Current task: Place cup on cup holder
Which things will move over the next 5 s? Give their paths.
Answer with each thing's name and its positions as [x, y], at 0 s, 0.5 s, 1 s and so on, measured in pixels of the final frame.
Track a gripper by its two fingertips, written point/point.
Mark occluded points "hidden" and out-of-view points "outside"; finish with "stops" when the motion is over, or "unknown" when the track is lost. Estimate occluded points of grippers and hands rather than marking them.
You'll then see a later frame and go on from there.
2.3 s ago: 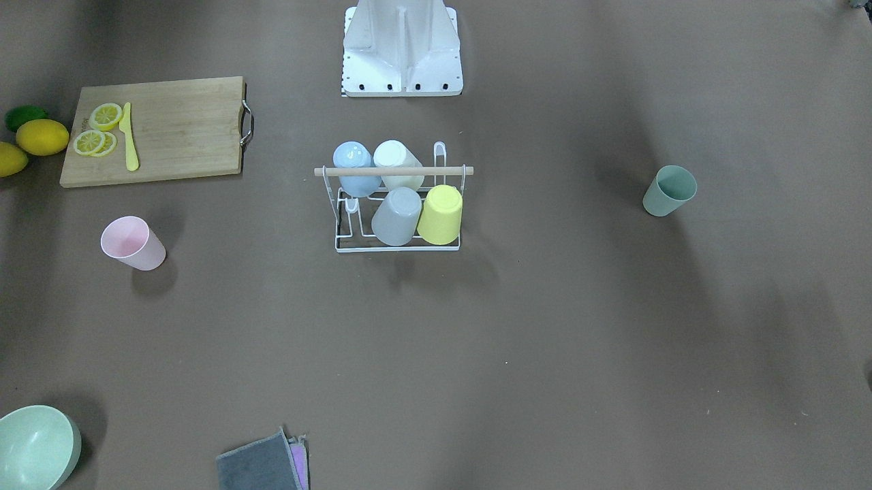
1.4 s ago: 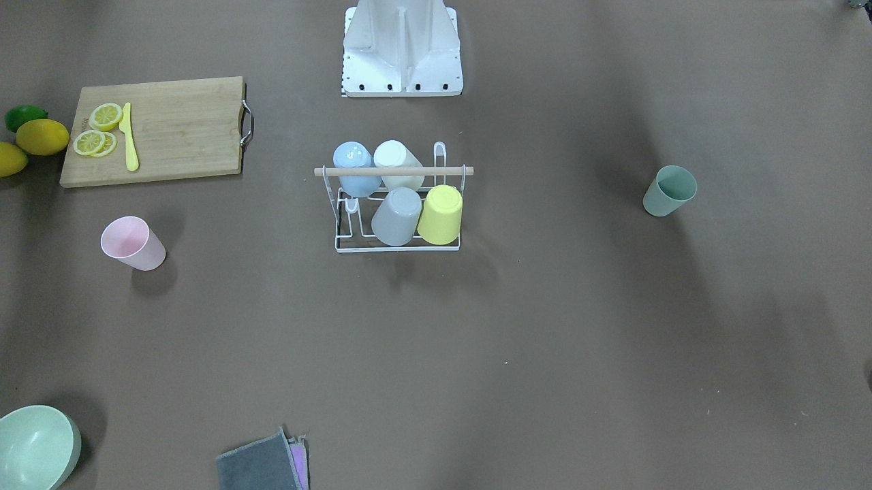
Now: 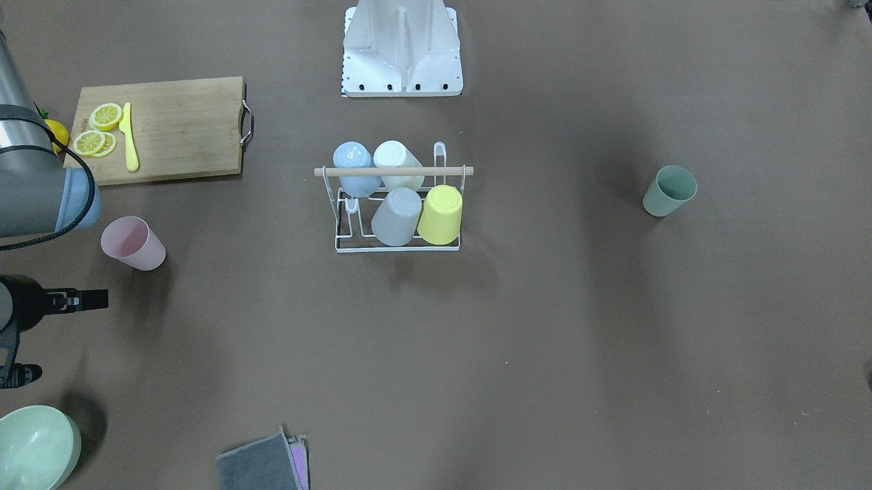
pink cup: [134, 242] [134, 242] [134, 242] [134, 242] [134, 242] hidden hidden hidden [116, 249] [116, 263] [116, 276]
robot's left gripper: outside outside outside outside [867, 248]/[805, 249] [785, 237]/[731, 238] [734, 231]/[684, 232] [714, 218]/[667, 218] [708, 210]/[661, 210] [703, 203]/[658, 203] [696, 197]/[652, 198]
robot's right gripper: [103, 298]/[42, 301] [126, 293]/[71, 295] [141, 280]/[90, 283] [159, 267]/[109, 268] [162, 260]/[112, 260] [165, 257]/[115, 255] [163, 251]/[118, 250] [158, 247]/[121, 247] [135, 259]/[98, 263] [120, 271]/[90, 283] [134, 274]/[116, 296]

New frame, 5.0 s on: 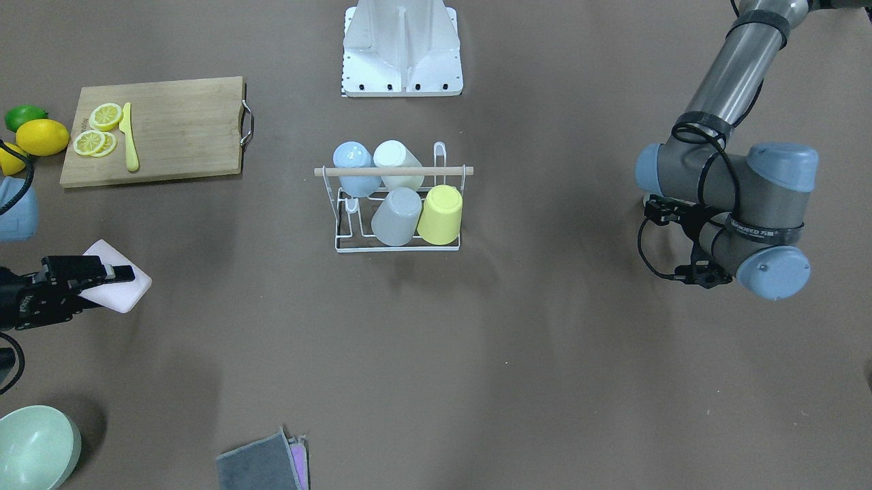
pink cup: [116, 276] [114, 261] [109, 254] [126, 249] [177, 239] [226, 228] [271, 215] [315, 202] [348, 196] [350, 206] [353, 215]
green cup: hidden hidden hidden hidden hidden [791, 307] [770, 305] [748, 303] [705, 284] [608, 227] [511, 170]
robot's left gripper: [696, 197]/[652, 198] [693, 185]/[654, 186] [688, 183]/[656, 185] [732, 204]/[698, 208] [786, 262]/[752, 265] [802, 322]/[768, 325] [827, 375]/[791, 377] [827, 386]/[791, 370] [719, 322]/[682, 281] [576, 230]/[541, 182] [489, 185]/[458, 145]
robot's right gripper: [134, 274]/[116, 296] [137, 246]/[139, 282] [103, 223]/[126, 276] [121, 221]/[140, 277] [178, 209]/[189, 258] [236, 196]/[247, 239] [295, 178]/[309, 217] [334, 170]/[350, 205] [350, 167]/[367, 201] [343, 166]/[366, 209] [312, 181]/[335, 232]

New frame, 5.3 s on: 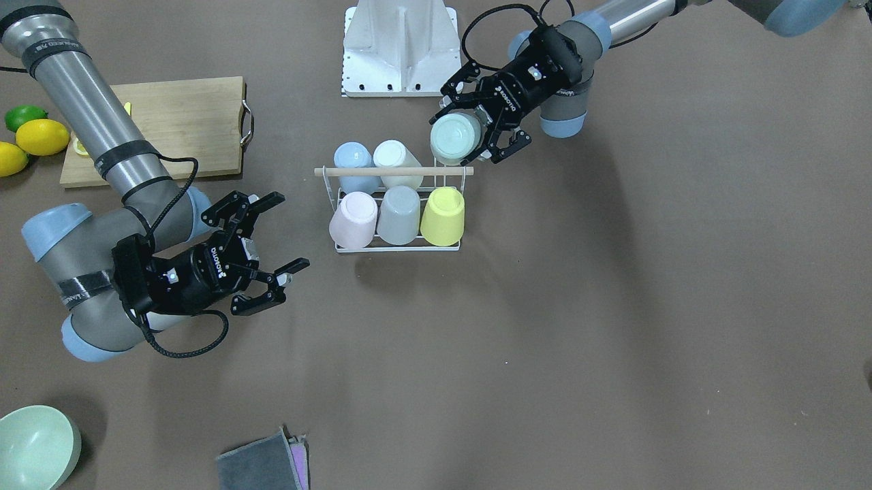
green cup: [455, 137] [451, 137] [446, 136] [443, 136] [442, 146] [441, 156] [440, 163] stops
robot's left gripper: [460, 166]/[431, 129] [445, 151]/[418, 118] [447, 156]/[420, 125] [452, 161]/[425, 130] [454, 167]/[427, 137] [470, 173]/[433, 138] [483, 174]/[440, 136] [541, 220]/[485, 189] [687, 305]/[615, 291] outside/[800, 377] outside
robot's right gripper: [284, 198]/[307, 259] [258, 255]/[289, 315] [274, 332]/[288, 354] [227, 331]/[219, 339] [170, 277]/[153, 295] [131, 222]/[111, 251] [74, 215]/[38, 243] outside outside outside outside

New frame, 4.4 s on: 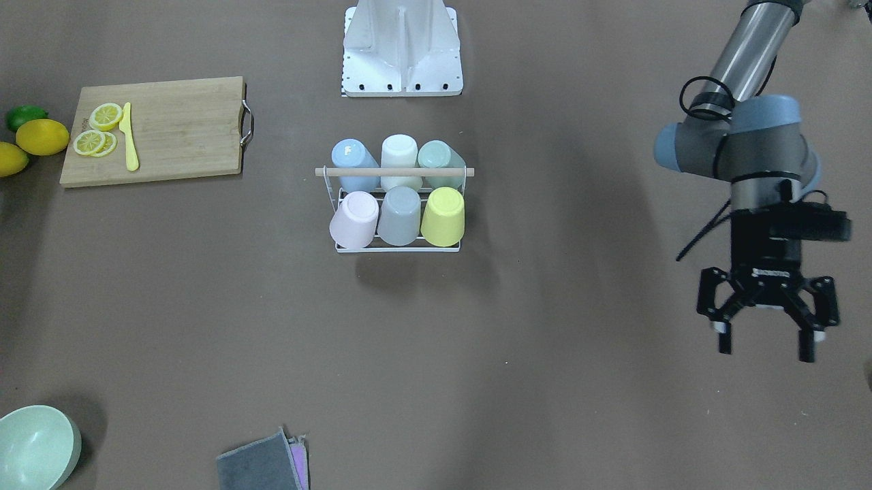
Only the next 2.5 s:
robot's left gripper: [850, 376]/[773, 372] outside outside outside outside outside

